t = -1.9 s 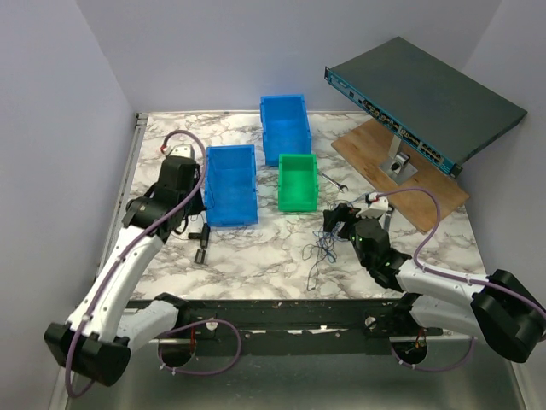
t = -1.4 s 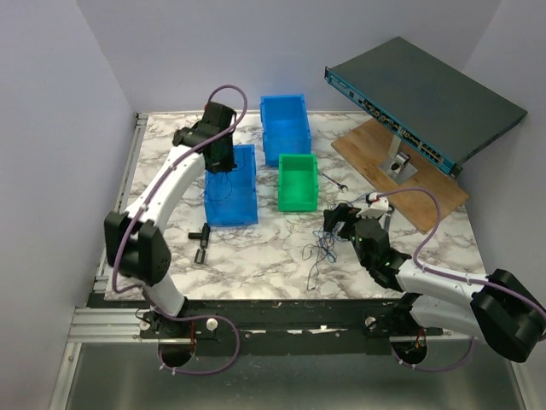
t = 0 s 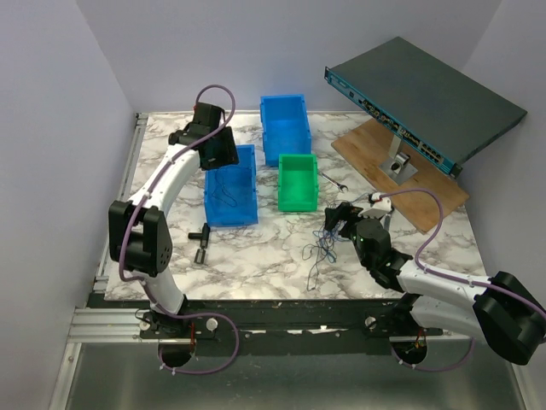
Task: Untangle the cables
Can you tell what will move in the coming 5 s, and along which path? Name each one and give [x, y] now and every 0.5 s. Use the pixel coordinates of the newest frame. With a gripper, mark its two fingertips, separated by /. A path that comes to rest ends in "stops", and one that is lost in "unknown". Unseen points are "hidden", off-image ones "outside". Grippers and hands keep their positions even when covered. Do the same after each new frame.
thin blue cable: [336, 224] [336, 224] [335, 225] [321, 230] [306, 233] [303, 233] [303, 233] [305, 233] [310, 232] [314, 231] [317, 230]
thin blue cable: [328, 240] [328, 240] [327, 240] [317, 242] [303, 245] [300, 245] [300, 245] [301, 245] stops
thin black cable: [334, 225] [334, 225] [333, 226] [318, 231] [302, 234] [299, 234] [299, 234] [301, 234] [303, 233] stops
tangle of blue and dark cables: [322, 249] [322, 249] [322, 249] [314, 250] [303, 254] stops
robot's left gripper: [218, 166]/[235, 162] [213, 183]/[242, 179] [237, 218]/[264, 222] [240, 205]/[266, 216] [254, 209]/[278, 222] [257, 212]/[278, 225] [268, 230]/[285, 241] [289, 229]/[300, 237] [291, 237]/[291, 237] [287, 238]/[287, 238] [287, 238]/[287, 238]
robot's right gripper: [327, 208]/[352, 212] [327, 208]/[352, 213] [325, 213]/[351, 217] [316, 219]/[317, 219] [292, 231]/[306, 222] [303, 223]/[318, 217] [300, 238]/[309, 233] [305, 233]/[305, 233] [323, 223]/[339, 225] [332, 222]/[348, 227] [334, 206]/[350, 212]

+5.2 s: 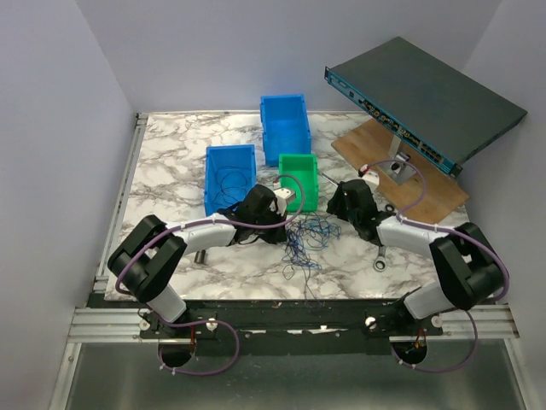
thin blue cable: [317, 230] [317, 230] [312, 228] [314, 212] [314, 209] [317, 219] [312, 224] [307, 227] stops
thin blue cable: [304, 241] [304, 241] [298, 237] [260, 222] [241, 218] [243, 224] [248, 224] [252, 224] [253, 228] [260, 229] [262, 230]
thin black cable: [307, 232] [307, 232] [301, 231] [273, 218] [256, 218] [256, 223] [256, 222] [256, 222] [258, 225] [264, 227] [266, 228]
tangle of blue and dark cables: [301, 252] [301, 252] [294, 247] [253, 234] [229, 228] [229, 230] [236, 232] [243, 234] [243, 237] [247, 239] [249, 240]
robot's left gripper: [287, 238]/[287, 238] [287, 238]/[287, 238] [278, 232]/[278, 232] [235, 217]/[235, 217] [197, 215]/[197, 215] [192, 219]/[192, 219] [228, 218]/[228, 218] [226, 215]/[226, 215] [221, 215]/[229, 216] [245, 216]/[265, 225] [259, 222]/[278, 231]
robot's right gripper: [329, 203]/[345, 208] [325, 202]/[339, 205] [347, 206]/[348, 206] [391, 198]/[392, 198] [426, 199]/[426, 200] [428, 205]/[430, 207] [363, 199]/[387, 217] [326, 216]/[346, 220] [314, 222]/[334, 220] [321, 216]/[345, 222] [332, 226]/[347, 240]

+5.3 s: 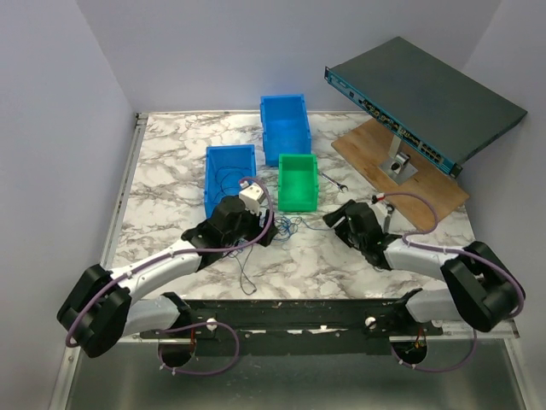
thin blue cable: [307, 227] [309, 211] [306, 202] [306, 192] [400, 171] [419, 155] [343, 164] [313, 163] [305, 167] [298, 183] [297, 181]
thin blue cable: [263, 231] [263, 231] [264, 231] [267, 229] [260, 230] [250, 227] [237, 231] stops
thin black cable: [268, 228] [269, 228] [271, 228] [276, 228] [269, 229] [258, 227] [246, 225] stops
tangle of blue and dark cables: [251, 241] [251, 241] [253, 241] [259, 240] [254, 239] [248, 237] [240, 239] stops
robot's left gripper: [259, 220]/[278, 230] [257, 219]/[276, 230] [257, 217]/[276, 229] [281, 219]/[293, 229] [271, 221]/[271, 221] [242, 216]/[242, 216] [227, 214]/[227, 214] stops
robot's right gripper: [325, 217]/[337, 229] [327, 203]/[327, 203] [313, 185]/[313, 185] [314, 181]/[314, 181] [411, 155]/[411, 156] [441, 158]/[441, 159] [320, 173]/[321, 173] [303, 160]/[303, 160] [305, 148]/[305, 148] [293, 190]/[293, 190] [295, 181]/[295, 181]

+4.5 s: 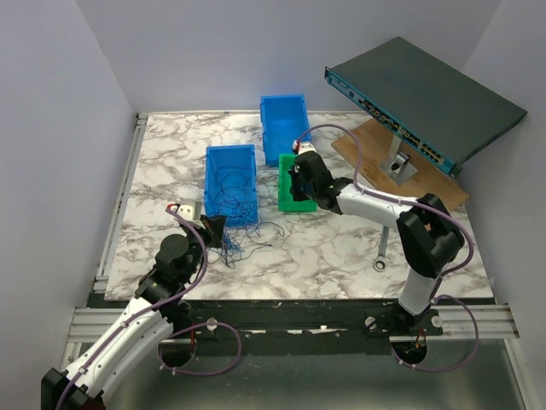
thin blue cable: [298, 183] [297, 181] [297, 178] [298, 179] [296, 181] [297, 183] [301, 184] [317, 184] stops
green plastic bin: [298, 183] [298, 183] [298, 183] [298, 183] [297, 183] [298, 183] [300, 184] [317, 184] stops
robot's right gripper: [293, 190]/[293, 190] [295, 181]/[295, 181] [306, 150]/[307, 150] [318, 146]/[318, 146] [293, 177]/[294, 177] [298, 191]/[298, 190] [312, 189]/[312, 189] [332, 188]/[338, 188] [314, 182]/[335, 181] [309, 186]/[334, 184] [296, 197]/[315, 192]

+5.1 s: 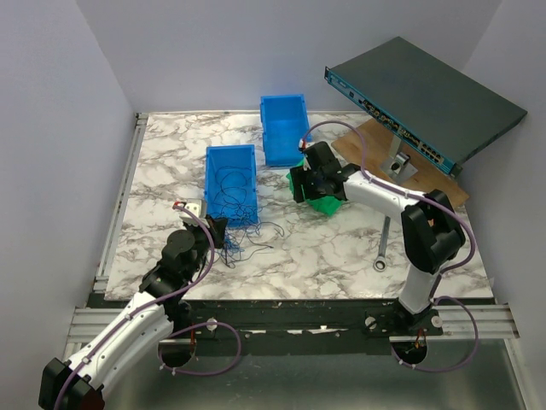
thin blue cable: [235, 232] [235, 232] [237, 232] [247, 229] [256, 230] [261, 231] [266, 226] [277, 216] [288, 212] [295, 210] [309, 207]
thin black cable: [243, 225] [244, 225] [244, 225] [252, 225] [258, 225] [262, 226] [268, 221] [278, 211] [290, 205] [298, 205] [313, 203]
tangle of blue and dark cables: [238, 239] [238, 239] [239, 239] [244, 238] [247, 240] [248, 240] [249, 240] [252, 238] [265, 236] [268, 234] [267, 231]
robot's left gripper: [226, 218]/[226, 218] [226, 219]/[226, 219] [226, 219]/[226, 219] [241, 222]/[241, 222] [254, 225]/[254, 225] [262, 226]/[262, 226] [259, 223]/[259, 223] [227, 211]/[244, 216] [232, 218]/[250, 221] [258, 228]/[272, 234] [251, 223]/[251, 223]
robot's right gripper: [296, 198]/[313, 193] [299, 192]/[307, 191] [296, 186]/[319, 185] [288, 193]/[314, 186] [272, 234]/[288, 220] [265, 240]/[276, 223] [278, 224]/[279, 223] [299, 211]/[300, 211] [307, 203]/[307, 203] [307, 205]/[307, 205] [338, 203]/[339, 203]

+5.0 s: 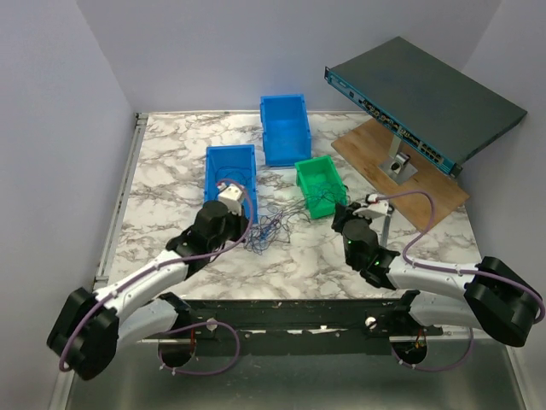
thin blue cable: [309, 207] [311, 208] [320, 208] [320, 208] [320, 208] [320, 208] [320, 209] [326, 212] [355, 198] [432, 160] [511, 172]
thin black cable: [313, 203] [317, 203] [325, 205] [325, 205] [325, 205] [325, 205] [324, 207] [325, 209] [330, 204] [332, 203] [328, 215]
tangle of blue and dark cables: [267, 231] [252, 227] [274, 236] [274, 236] [274, 237] [273, 237] [273, 237] [273, 238] stops
robot's left gripper: [251, 222]/[251, 222] [225, 214]/[225, 214] [217, 217]/[217, 217] [244, 220]/[246, 220] [280, 212]/[290, 219] [285, 223]/[291, 226] [288, 222]/[288, 222] [286, 222]/[286, 222] [283, 222]/[284, 222] [282, 221]/[282, 221] [279, 221]/[279, 221]
robot's right gripper: [339, 203]/[340, 203] [350, 207]/[351, 207] [342, 202]/[361, 215] [314, 204]/[336, 204] [303, 216]/[323, 213] [311, 222]/[329, 221] [311, 220]/[321, 221] [332, 217]/[332, 217] [378, 161]/[378, 161] [463, 125]/[464, 125] outside

